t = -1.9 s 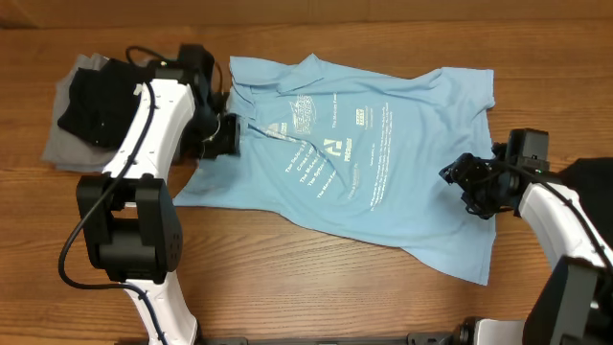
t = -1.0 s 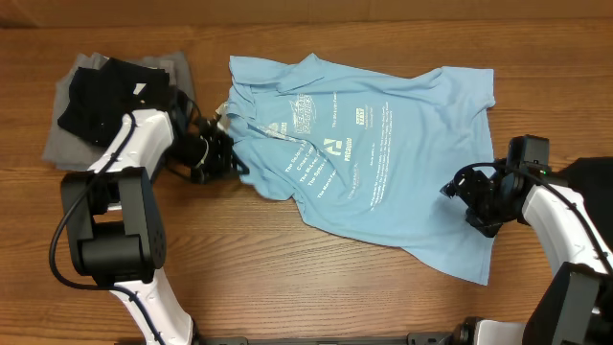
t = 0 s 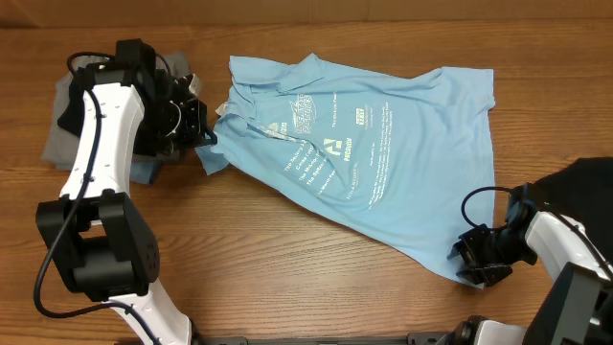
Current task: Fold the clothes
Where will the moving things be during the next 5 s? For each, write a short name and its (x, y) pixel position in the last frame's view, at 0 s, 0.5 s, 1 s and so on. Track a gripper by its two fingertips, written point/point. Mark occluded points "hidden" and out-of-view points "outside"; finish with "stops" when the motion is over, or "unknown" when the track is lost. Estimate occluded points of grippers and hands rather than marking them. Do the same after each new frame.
light blue T-shirt: (369, 154) (370, 157) (366, 159) (362, 161) (357, 163) (356, 162) stops
robot's left gripper: (214, 141)/(214, 141) (214, 143)/(214, 143) (190, 188)/(197, 186) (224, 174)/(238, 174) (243, 225)/(255, 227) (241, 218)/(250, 219) (232, 239)/(232, 239) (243, 208)/(244, 208) (231, 212)/(248, 217) (230, 197)/(249, 201) (232, 227)/(251, 228)
robot's right gripper: (449, 258)/(458, 273) (447, 269)/(454, 282) (447, 263)/(458, 284) (446, 256)/(456, 277) (441, 239)/(454, 263) stops

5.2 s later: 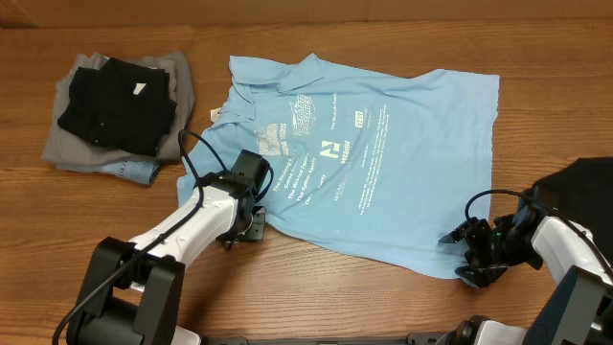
light blue T-shirt: (351, 163) (349, 170) (349, 170) (349, 171) (348, 171) (347, 172) (347, 173) (348, 173) (344, 175) (333, 179) (322, 182)
robot's left gripper: (234, 232)/(247, 232) (218, 248)/(218, 248) (214, 244)/(216, 244) (213, 243)/(216, 243) (212, 246)/(214, 246) (206, 246)/(229, 250) (220, 202)/(234, 203) (212, 224)/(221, 225) (213, 223)/(222, 223) (190, 238)/(190, 238) (181, 220)/(193, 216)
robot's right gripper: (441, 242)/(458, 270) (461, 244)/(476, 274) (470, 262)/(476, 275) (466, 251)/(478, 274) (496, 252)/(496, 252) (508, 242)/(521, 268) (491, 229)/(501, 250) (482, 266)/(482, 266) (517, 237)/(526, 256) (494, 226)/(504, 246) (473, 221)/(475, 225)

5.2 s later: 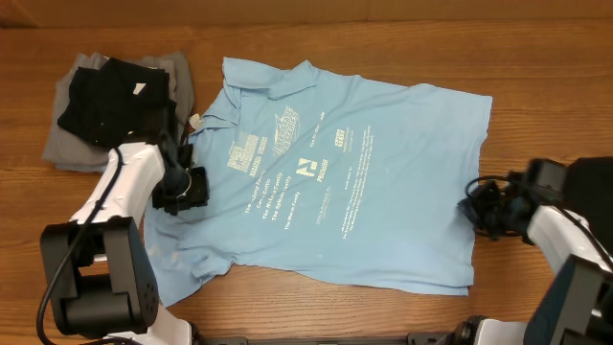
light blue T-shirt: (318, 184) (328, 182) (331, 180) (331, 180) (328, 178) (318, 170) (336, 178) (343, 182) stops
robot's left gripper: (190, 207)/(206, 204) (206, 189)/(229, 188) (221, 163)/(243, 162) (262, 95)/(267, 96) (249, 105)/(253, 105) (237, 99)/(251, 98) (238, 96)/(257, 97) (247, 128)/(265, 130) (243, 143)/(260, 145) (198, 146)/(246, 150) (158, 225)/(213, 210)
robot's right gripper: (459, 205)/(459, 206) (483, 172)/(483, 172) (483, 153)/(488, 166) (451, 129)/(462, 143) (448, 137)/(464, 152) (452, 144)/(457, 148) (493, 199)/(497, 204) (496, 113)/(500, 118) (469, 106)/(475, 116) (499, 57)/(511, 76) (483, 127)/(501, 155)

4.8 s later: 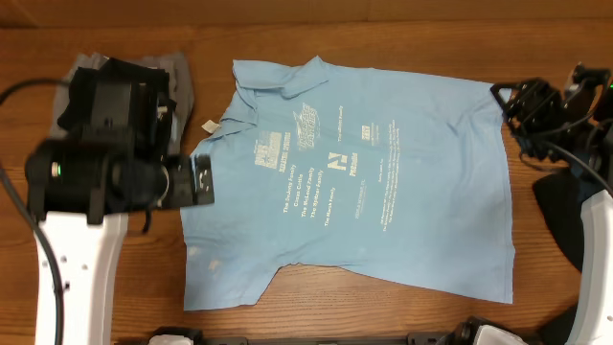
light blue T-shirt: (343, 182) (343, 182) (343, 182) (343, 182) (343, 183) (346, 182) (351, 179) (351, 179) (351, 179) (352, 174) (352, 167)
robot's left gripper: (148, 190)/(208, 181) (180, 252)/(228, 235) (195, 271)/(238, 250) (204, 280)/(242, 263) (220, 293)/(246, 285) (234, 277)/(235, 277) (234, 255)/(237, 255) (235, 252)/(238, 252) (235, 250)/(239, 249) stops
robot's right gripper: (492, 90)/(504, 112) (483, 152)/(509, 184) (478, 171)/(506, 204) (479, 168)/(507, 201) (480, 166)/(508, 199) (508, 181)/(533, 219) (494, 227)/(517, 269) (476, 263)/(486, 293) (465, 275)/(473, 305) (458, 286)/(459, 296) (462, 286)/(462, 286)

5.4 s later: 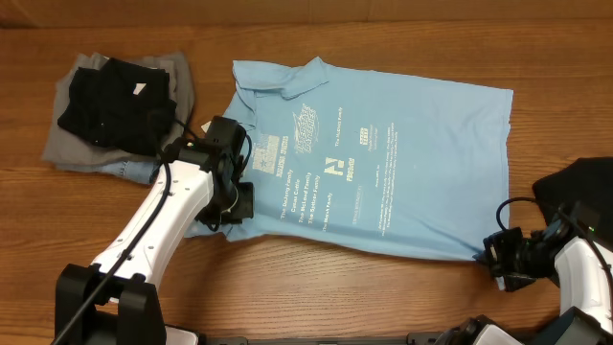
light blue T-shirt: (352, 162) (354, 151) stops
robot's left gripper: (234, 219)/(237, 219) (233, 181)/(236, 181) (213, 166)/(239, 169) (223, 180)/(245, 184) (246, 196)/(259, 199) (247, 191)/(262, 195) (255, 192)/(277, 204) (258, 205)/(266, 209) (263, 178)/(266, 180) (264, 180)/(264, 180) (279, 140)/(281, 141)
robot's right gripper: (475, 258)/(475, 258) (479, 214)/(479, 214) (470, 178)/(481, 199) (476, 194)/(487, 217) stops

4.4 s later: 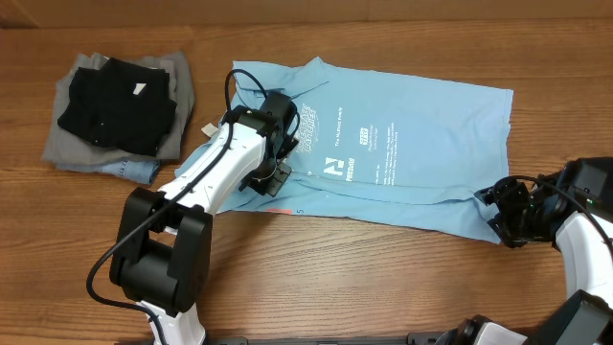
robot's left gripper: (260, 184)/(263, 186) (277, 150)/(277, 151) (256, 165)/(275, 177) (226, 184)/(241, 186) (236, 189)/(240, 190) (227, 139)/(235, 140) (228, 151)/(244, 155) (210, 156)/(212, 157) (225, 156)/(225, 156) (231, 164)/(234, 164) (188, 146)/(193, 147)

